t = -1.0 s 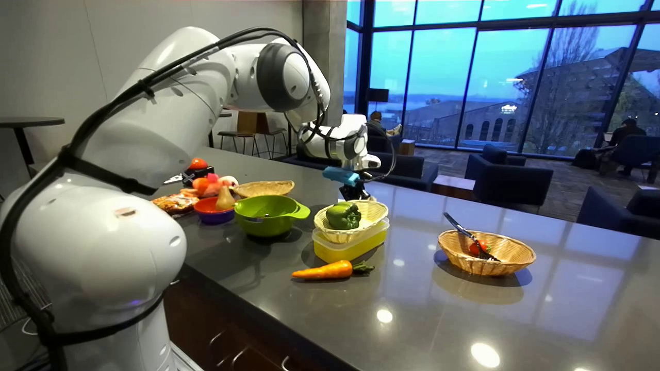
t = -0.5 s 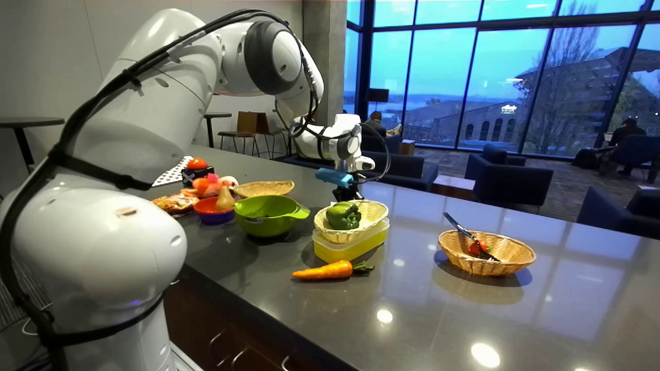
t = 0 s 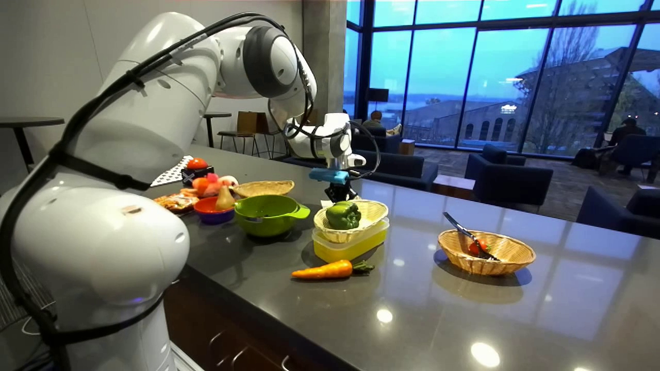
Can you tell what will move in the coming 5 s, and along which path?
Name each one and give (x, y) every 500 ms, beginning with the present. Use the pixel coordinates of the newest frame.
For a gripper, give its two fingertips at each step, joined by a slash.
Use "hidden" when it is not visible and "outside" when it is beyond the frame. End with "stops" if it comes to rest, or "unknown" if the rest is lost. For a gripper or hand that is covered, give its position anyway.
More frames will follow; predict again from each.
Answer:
white cloth: (341, 208) (329, 204) (317, 200) (311, 198) (320, 198) (337, 200) (354, 203) (367, 207) (374, 210) (371, 211) (360, 210)
gripper: (342, 213)/(342, 213) (329, 206)/(329, 206) (317, 201)/(316, 201) (314, 199)/(314, 199) (326, 200)/(325, 200) (340, 203)/(340, 203) (355, 206)/(355, 206) (366, 210)/(366, 210) (373, 215)/(373, 215) (371, 215)/(371, 215) (359, 212)/(359, 212)

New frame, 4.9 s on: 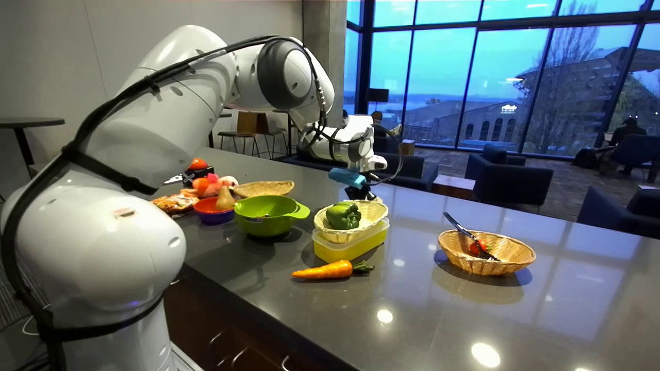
white cloth: (362, 210) (349, 208) (340, 206) stops
gripper: (361, 213)/(360, 213) (348, 210)/(347, 210) (337, 209)/(336, 209) (334, 209)/(334, 209) (333, 209)/(333, 209) (333, 208)/(332, 208) (338, 209)/(327, 206) (336, 199)/(317, 195) (325, 191)/(306, 187) (312, 187)/(292, 184) (301, 181)/(280, 178)

